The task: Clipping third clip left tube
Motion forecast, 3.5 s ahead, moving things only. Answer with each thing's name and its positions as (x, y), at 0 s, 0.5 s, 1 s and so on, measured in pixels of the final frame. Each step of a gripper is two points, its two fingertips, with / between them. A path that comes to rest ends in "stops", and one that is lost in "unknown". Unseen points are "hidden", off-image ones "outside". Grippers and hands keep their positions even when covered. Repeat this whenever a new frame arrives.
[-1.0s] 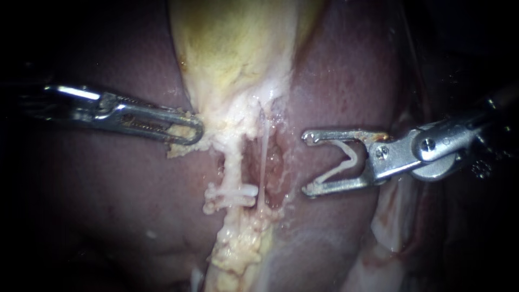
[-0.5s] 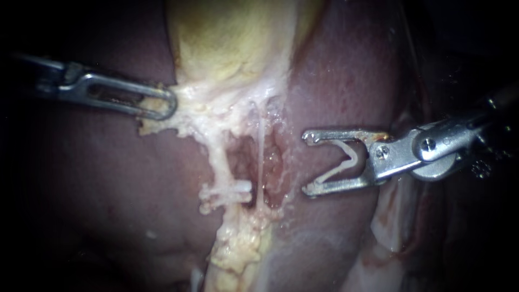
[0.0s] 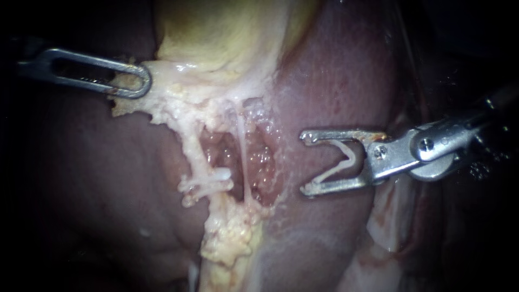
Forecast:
white surgical clip: (332, 161) (283, 184) (257, 181) (247, 175) (228, 175) (218, 173) (209, 171) (203, 170)
left gripper: (151, 80)/(147, 84) (153, 84)/(149, 88) (155, 87)/(151, 90) (156, 88)/(152, 91) (157, 89)/(153, 93) stops
right gripper: (301, 136)/(302, 191) (253, 161)/(254, 215) (229, 160)/(228, 209) (217, 154)/(218, 203) (199, 154)/(198, 202) (188, 152)/(186, 200) (178, 151)/(174, 197) (171, 150)/(167, 195)

